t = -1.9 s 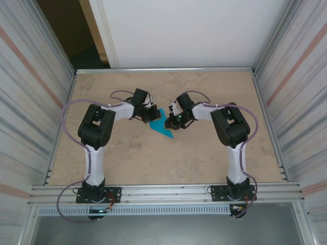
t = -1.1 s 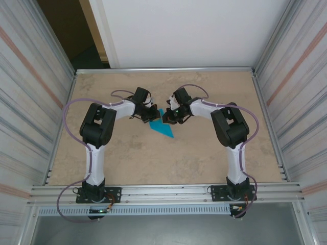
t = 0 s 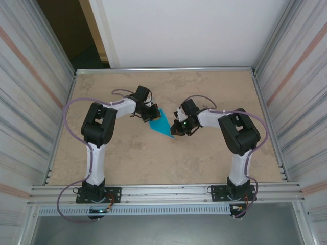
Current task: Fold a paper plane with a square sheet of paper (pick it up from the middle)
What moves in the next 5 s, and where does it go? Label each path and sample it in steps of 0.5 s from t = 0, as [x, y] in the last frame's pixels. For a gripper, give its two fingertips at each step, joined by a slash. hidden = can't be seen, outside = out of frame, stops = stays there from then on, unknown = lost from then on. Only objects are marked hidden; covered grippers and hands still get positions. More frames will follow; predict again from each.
blue paper sheet: [160, 121] [160, 121] [159, 120] [159, 120] [159, 120] [159, 116] [163, 97] [162, 95] [164, 94] [164, 94] [159, 94]
robot's left gripper: [159, 118]/[159, 118] [159, 118]/[160, 117] [154, 109]/[158, 106] [144, 120]/[150, 113] [145, 117]/[151, 110] [147, 112]/[153, 105] [159, 107]/[163, 103] [165, 104]/[168, 101] [166, 102]/[168, 100] [167, 101]/[167, 101] [160, 104]/[161, 104]
robot's right gripper: [171, 134]/[171, 134] [176, 140]/[177, 140] [169, 120]/[174, 121] [164, 115]/[168, 116] [164, 116]/[165, 117] [164, 109]/[164, 109] [169, 93]/[169, 93] [169, 90]/[169, 90] [170, 90]/[171, 90] [171, 90]/[172, 92] [184, 92]/[190, 96]

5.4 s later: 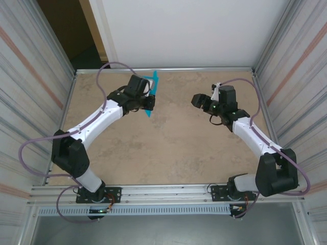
blue paper sheet: [151, 91] [138, 103] [144, 108] hidden [152, 119] [153, 116] [154, 116] [168, 125] [172, 128] stops
robot's left gripper: [151, 102]/[153, 102] [142, 112]/[143, 113] [145, 118]/[146, 119] [146, 120]/[149, 123] [160, 130]/[167, 132] [143, 116]/[152, 114] [143, 118]/[152, 115] [159, 127]/[165, 123] [164, 130]/[169, 127] [162, 132]/[166, 130] [162, 133]/[166, 130]
robot's right gripper: [193, 99]/[201, 103] [198, 103]/[207, 107] [197, 104]/[206, 108] [196, 105]/[205, 110] [196, 105]/[205, 110] [195, 106]/[204, 112] [192, 109]/[200, 114] [181, 118]/[188, 125] [179, 124]/[186, 131] [179, 124]/[185, 131] [175, 128]/[180, 135]

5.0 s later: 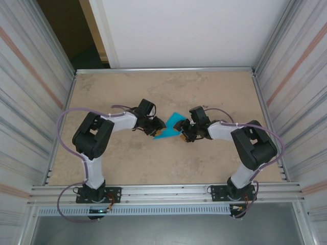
blue paper sheet: [173, 127] [173, 126] [173, 126] [175, 123] [177, 120] [179, 120] [181, 119] [181, 120] [184, 124] stops
robot's left gripper: [162, 133]/[166, 130] [163, 133]/[166, 129] [163, 133]/[166, 129] [162, 133]/[167, 128] [164, 124]/[174, 122] [171, 123]/[179, 129] [177, 124]/[181, 130] [177, 127]/[179, 131] [177, 131]/[178, 132] [177, 132]/[178, 134] [177, 134]/[178, 135]
robot's right gripper: [174, 129]/[180, 135] [174, 130]/[178, 135] [176, 129]/[178, 132] [177, 129]/[177, 129] [184, 123]/[184, 123] [186, 121]/[186, 121] [185, 122]/[185, 122] [185, 122]/[185, 123] [189, 117]/[194, 126] [194, 118]/[200, 127] [197, 119]/[204, 128]

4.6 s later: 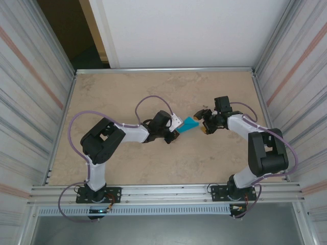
robot's left gripper: [177, 133]/[178, 134] [177, 133]/[178, 135] [176, 134]/[177, 135] [178, 135]/[179, 135] [178, 134]/[179, 134] [178, 133]/[179, 132] [178, 133]/[180, 132] [174, 133]/[177, 132] [170, 137]/[174, 137] [171, 137]/[175, 137] [175, 134]/[180, 135]
robot's right gripper: [195, 118]/[201, 127] [198, 120]/[204, 128] [196, 123]/[203, 130] [185, 126]/[193, 132] [184, 125]/[191, 129] stops

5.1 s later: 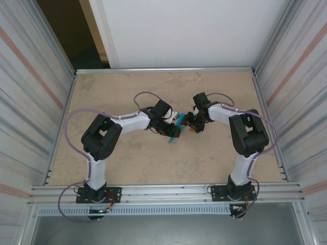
robot's left gripper: [175, 135]/[180, 136] [174, 136]/[178, 138] [174, 137]/[176, 137] [174, 136]/[175, 136] [174, 136]/[175, 136] [174, 136]/[175, 136] [174, 136]/[175, 136] [174, 136]/[175, 136] [173, 136]/[175, 136] [172, 137]/[174, 137] [172, 139]/[173, 139]
robot's right gripper: [182, 126]/[189, 130] [182, 126]/[190, 130] [182, 126]/[190, 130] [183, 123]/[190, 126] [177, 121]/[180, 122] [176, 124]/[178, 125] stops

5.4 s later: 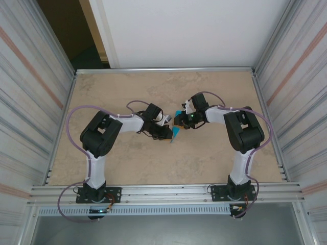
robot's left gripper: [172, 139]/[173, 139] [172, 139]/[173, 139] [172, 139]/[173, 139] [171, 139]/[173, 139] [174, 132]/[175, 132] [176, 134]/[176, 134] [175, 136]/[175, 136] [175, 136]/[175, 136] [175, 136]/[175, 136] [175, 137]/[175, 137] [175, 129]/[176, 129]
robot's right gripper: [173, 124]/[175, 125] [173, 124]/[175, 125] [173, 125]/[175, 126] [173, 125]/[175, 126] [173, 125]/[175, 126] [174, 125]/[175, 126] [174, 125]/[175, 126] [179, 115]/[185, 117] [179, 118]/[186, 119] stops

